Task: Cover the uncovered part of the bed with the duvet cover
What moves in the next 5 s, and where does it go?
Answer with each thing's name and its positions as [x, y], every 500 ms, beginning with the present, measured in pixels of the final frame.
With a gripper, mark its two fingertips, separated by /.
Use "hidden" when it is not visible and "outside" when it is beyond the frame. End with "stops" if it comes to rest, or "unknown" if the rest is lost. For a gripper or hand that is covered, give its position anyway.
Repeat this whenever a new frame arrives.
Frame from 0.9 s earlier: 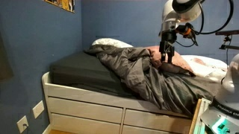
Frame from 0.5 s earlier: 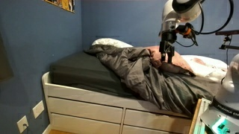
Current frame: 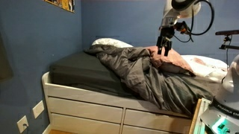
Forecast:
gripper: [166, 56]/[159, 55] [157, 47]/[152, 45] [150, 46]/[146, 45] [148, 46]/[143, 45] [149, 47]/[144, 46] [149, 49]/[144, 49] [146, 52]/[143, 53] [143, 53]/[142, 53] [135, 47]/[134, 47] [133, 46]/[133, 46] [127, 42]/[127, 42]

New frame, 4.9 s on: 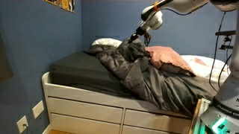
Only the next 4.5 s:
dark grey duvet cover: [151, 75] [149, 73] [147, 72] [147, 72] [146, 74] [145, 76] [143, 77] [141, 78] [138, 79] [138, 79]
gripper: [129, 43]/[129, 43] [111, 36]/[111, 36] [102, 34]/[102, 34] [102, 35]/[102, 35] [95, 44]/[95, 44] [86, 51]/[87, 51] [77, 54]/[77, 54] [72, 52]/[74, 53] [71, 40]/[75, 42] [94, 30]/[97, 32]

